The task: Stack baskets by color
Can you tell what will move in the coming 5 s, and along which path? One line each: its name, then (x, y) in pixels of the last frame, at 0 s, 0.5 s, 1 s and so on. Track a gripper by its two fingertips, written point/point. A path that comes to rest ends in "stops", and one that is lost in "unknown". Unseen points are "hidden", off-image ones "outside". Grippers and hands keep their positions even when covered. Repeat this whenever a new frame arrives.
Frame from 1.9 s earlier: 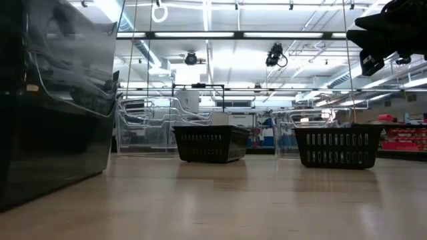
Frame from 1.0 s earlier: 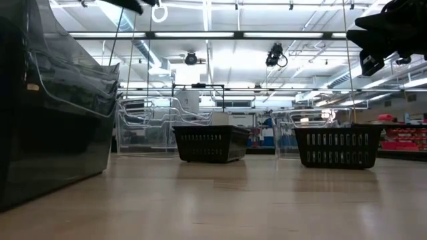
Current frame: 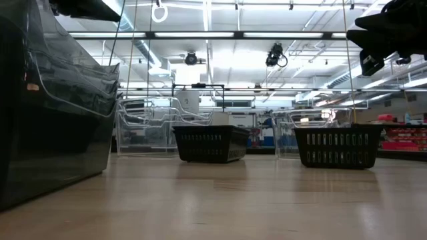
robot's left gripper: (118, 19)/(118, 19) (125, 47)/(125, 47) (181, 41)/(181, 41) (153, 22)/(153, 22) (117, 14)/(117, 14) (96, 10)/(96, 10) (92, 15)/(91, 14) stops
robot's right gripper: (356, 24)/(346, 34) (356, 24)/(346, 34) (356, 24)/(346, 34) (356, 24)/(346, 34) (356, 13)/(347, 24) (350, 16)/(342, 28) (333, 60)/(330, 70) (313, 88)/(310, 97) (318, 121)/(315, 125) (328, 117)/(326, 120) (339, 138)/(335, 139)

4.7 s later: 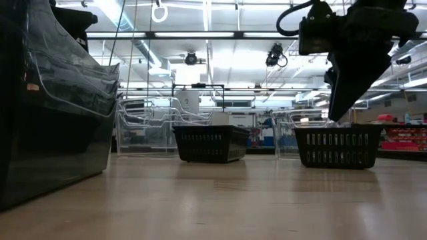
black slotted basket: (338, 147) (337, 147) (337, 147) (337, 147) (308, 109) (260, 79) (225, 98) (219, 113) (231, 118) (237, 118) (239, 118)
stack of black slotted baskets: (211, 144) (211, 144) (211, 144) (211, 144) (211, 144) (211, 144) (211, 144) (214, 144) (228, 144) (236, 144) (239, 145)
robot's right gripper: (336, 119)/(333, 122) (340, 146)/(335, 145) (342, 171)/(338, 167) (341, 168)/(341, 167) (312, 121)/(312, 121) (240, 73)/(240, 73) (210, 101)/(210, 101) (208, 131)/(208, 131) (228, 134)/(228, 134) (238, 135)/(239, 135) (237, 112)/(238, 113)

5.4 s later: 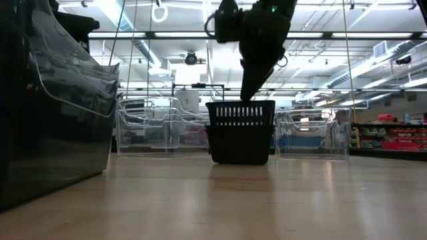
black slotted basket: (240, 118) (240, 118) (240, 139) stops
clear plastic bin: (312, 134) (312, 134) (312, 134) (312, 134) (312, 134) (312, 134) (306, 121) (264, 82) (215, 68) (178, 59) (163, 83)
robot's right gripper: (244, 100)/(244, 103) (235, 109)/(238, 107) (250, 95)/(251, 93) (292, 94)/(292, 92) (307, 120)/(307, 119) (306, 136)/(306, 135) (305, 128)/(305, 128) (256, 79)/(256, 79) (202, 62)/(202, 62) (164, 49)/(164, 49) (150, 80)/(150, 80)

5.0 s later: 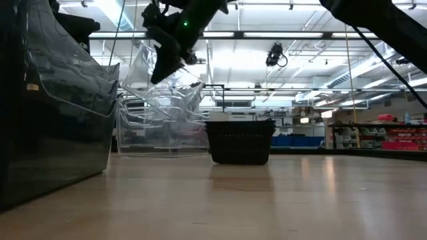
black slotted basket: (240, 139) (240, 139) (244, 138) (246, 138) (248, 138) (255, 138) (261, 138) stops
stack of black slotted baskets: (240, 145) (240, 145) (244, 145) (246, 145) (248, 145) (255, 145) (261, 145) stops
clear plastic bin: (163, 83) (193, 83) (202, 82) (207, 80) (213, 81) (220, 89) (225, 111) stops
stack of clear plastic bins: (163, 127) (190, 127) (204, 127) (206, 127) (211, 127) (220, 127) (225, 127) stops
robot's right gripper: (150, 80)/(150, 80) (185, 85)/(185, 85) (189, 80)/(189, 80) (195, 69)/(195, 69) (195, 73)/(196, 73) (206, 79)/(206, 79) (204, 77)/(208, 81) (211, 55)/(215, 61) (213, 52)/(211, 56) (260, 85)/(256, 85) (294, 67)/(293, 67)

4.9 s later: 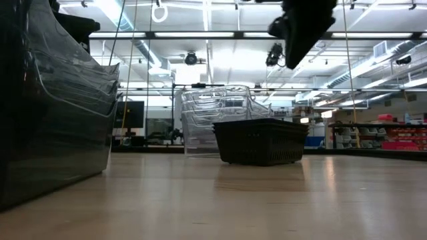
robot's right gripper: (290, 70)/(289, 70) (300, 54)/(300, 54) (313, 66)/(313, 66) (331, 73)/(331, 73) (339, 76)/(339, 76) (350, 76)/(349, 76) (366, 66)/(365, 67) stops

